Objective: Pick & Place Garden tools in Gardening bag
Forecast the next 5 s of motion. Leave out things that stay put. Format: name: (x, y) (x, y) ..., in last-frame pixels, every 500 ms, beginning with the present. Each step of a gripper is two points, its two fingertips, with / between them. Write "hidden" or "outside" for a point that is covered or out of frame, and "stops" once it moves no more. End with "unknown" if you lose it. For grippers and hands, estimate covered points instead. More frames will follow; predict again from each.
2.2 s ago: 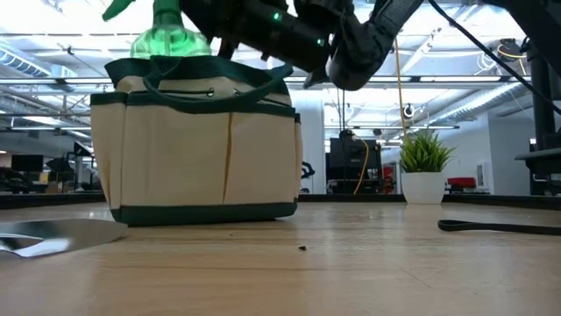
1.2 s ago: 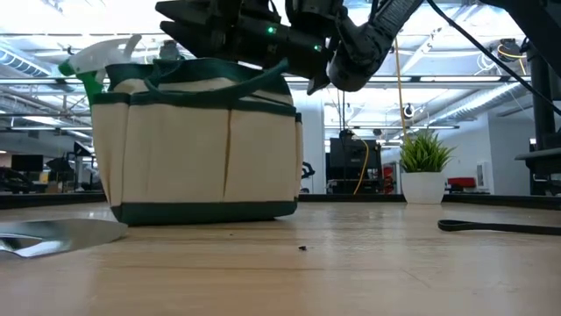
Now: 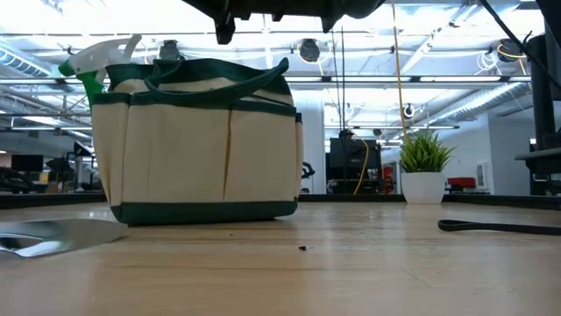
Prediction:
green spray bottle: (131, 118) (131, 118) (131, 118) (131, 118) (131, 118) (131, 118) (137, 121) (154, 124) (178, 125) (190, 126) (196, 126)
beige and green gardening bag: (197, 142) (197, 142) (197, 142) (197, 142) (197, 142) (197, 142) (203, 143) (223, 144) (249, 145) (262, 146) (268, 147)
robot's left gripper: outside outside outside outside (132, 48)/(133, 31) (128, 45)/(129, 27) (117, 51)/(118, 37) (155, 70)/(158, 58) (188, 69)/(192, 55) (202, 69)/(208, 54) (199, 60)/(203, 43)
robot's right gripper: outside (172, 4)/(172, 5) (267, 17)/(267, 17) (314, 3)/(314, 3) (321, 2)/(321, 2) stops

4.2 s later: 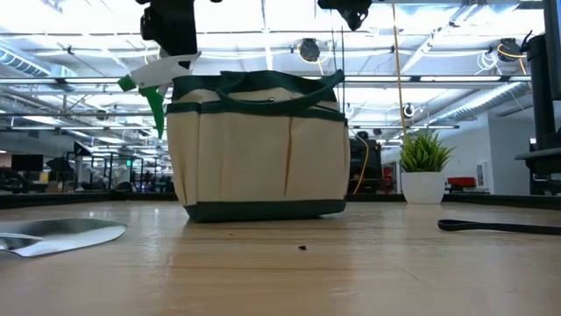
green spray bottle: (186, 126) (192, 126) (198, 126) (202, 126) stops
beige and green gardening bag: (258, 146) (264, 146) (270, 147) (274, 147) stops
robot's left gripper: (189, 70)/(194, 56) (210, 65)/(216, 49) (176, 43)/(179, 27) (155, 50)/(159, 43) (175, 93)/(180, 89) (224, 103)/(232, 95) (240, 149)/(246, 143) (234, 160)/(231, 159) (243, 184)/(233, 186) (251, 199)/(241, 201) (248, 206)/(244, 207)
robot's right gripper: (321, 4)/(321, 4) (320, 3)/(320, 3) (321, 4)/(321, 4) (324, 19)/(324, 19) (340, 27)/(340, 27) (352, 45)/(352, 45) (366, 43)/(366, 43) (388, 44)/(388, 44) stops

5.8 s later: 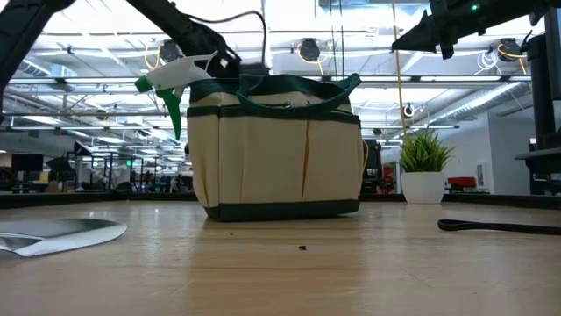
small wooden-handled trowel: hidden hidden (211, 81) (238, 26) hidden hidden hidden hidden hidden (272, 0) (272, 0)
robot's left gripper: (233, 177)/(230, 179) (235, 117)/(233, 119) (219, 75)/(220, 78) (244, 17)/(247, 17) outside outside outside outside outside outside outside
robot's right gripper: (393, 44)/(393, 44) (392, 44)/(392, 44) (393, 44)/(393, 44) (392, 45)/(392, 45) (388, 52)/(388, 52) (365, 21)/(365, 21) outside outside outside outside outside

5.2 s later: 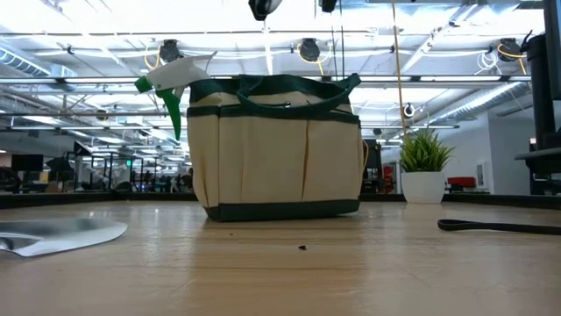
small wooden-handled trowel: (273, 0) (275, 1) (276, 9) (272, 30) (265, 53) (266, 63) (260, 91) hidden hidden hidden hidden
robot's left gripper: outside outside (276, 5)/outside (235, 52)/(236, 35) (220, 24)/(217, 5) outside outside outside outside outside (51, 26)/outside
robot's right gripper: outside outside outside outside (262, 17)/(264, 23) (261, 25)/(264, 30) (251, 58)/(255, 62) (254, 81)/(257, 85) (247, 100)/(255, 107) (245, 76)/(258, 88) (266, 17)/(275, 33)

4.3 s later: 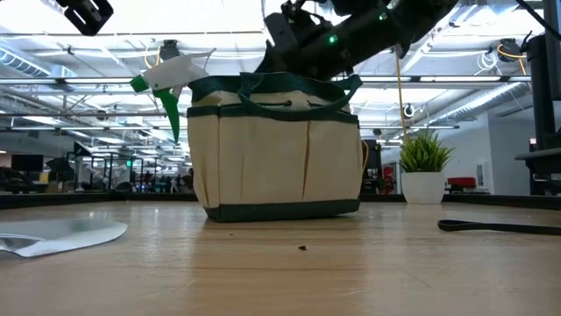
robot's left gripper: outside outside (7, 42)/outside outside outside outside outside outside outside outside outside
robot's right gripper: (243, 95)/(256, 105) (255, 33)/(267, 49) (287, 15)/(292, 26) (308, 9)/(308, 10) (313, 15)/(313, 15) (311, 10)/(311, 10) stops

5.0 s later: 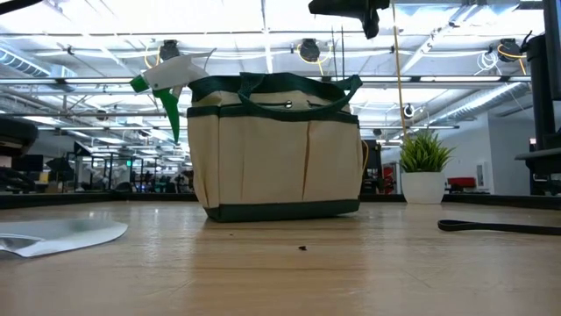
robot's left gripper: outside outside outside outside outside outside (7, 67)/outside outside outside outside outside
robot's right gripper: (311, 10)/(311, 10) (311, 10)/(311, 10) (311, 10)/(311, 10) (311, 10)/(311, 10) (311, 10)/(311, 10) (311, 10)/(311, 10) (311, 10)/(311, 10) (310, 9)/(310, 9) outside outside outside

